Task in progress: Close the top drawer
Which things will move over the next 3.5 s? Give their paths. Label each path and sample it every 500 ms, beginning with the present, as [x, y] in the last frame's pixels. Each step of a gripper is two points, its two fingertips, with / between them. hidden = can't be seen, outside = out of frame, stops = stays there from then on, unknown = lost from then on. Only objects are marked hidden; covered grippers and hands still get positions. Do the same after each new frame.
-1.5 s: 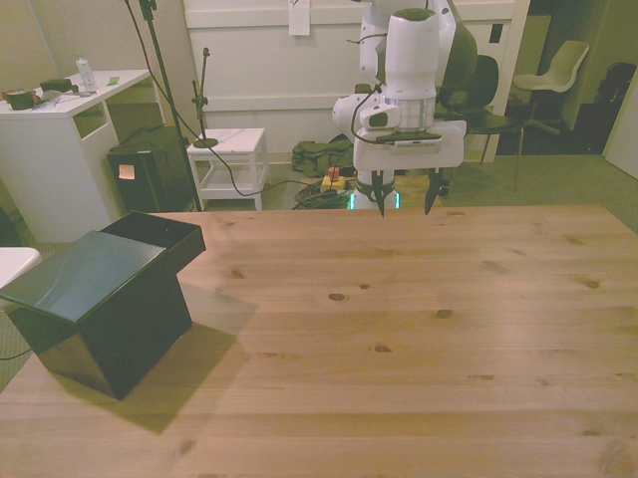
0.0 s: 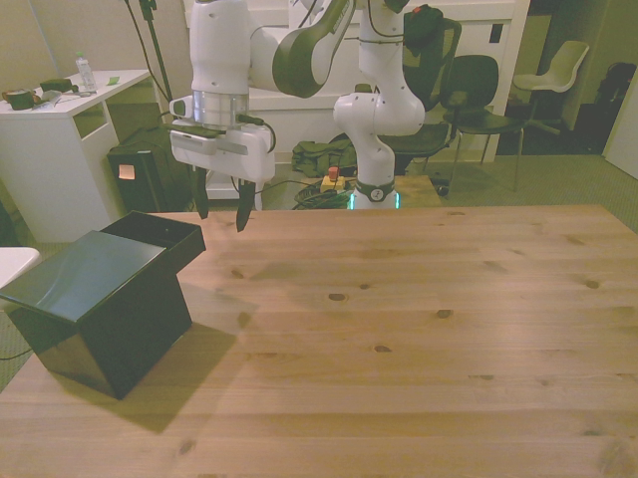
black top drawer: [136, 253] [136, 253] [136, 253] [136, 253] [126, 259] [109, 271] [97, 279] [97, 279]
robot gripper: [203, 219]/[239, 232] [200, 227]/[234, 239] [197, 229]/[219, 237] [188, 230]/[197, 234] [172, 237]/[178, 239] [154, 245]/[160, 247] [142, 250]/[148, 252] [143, 252]/[149, 254]

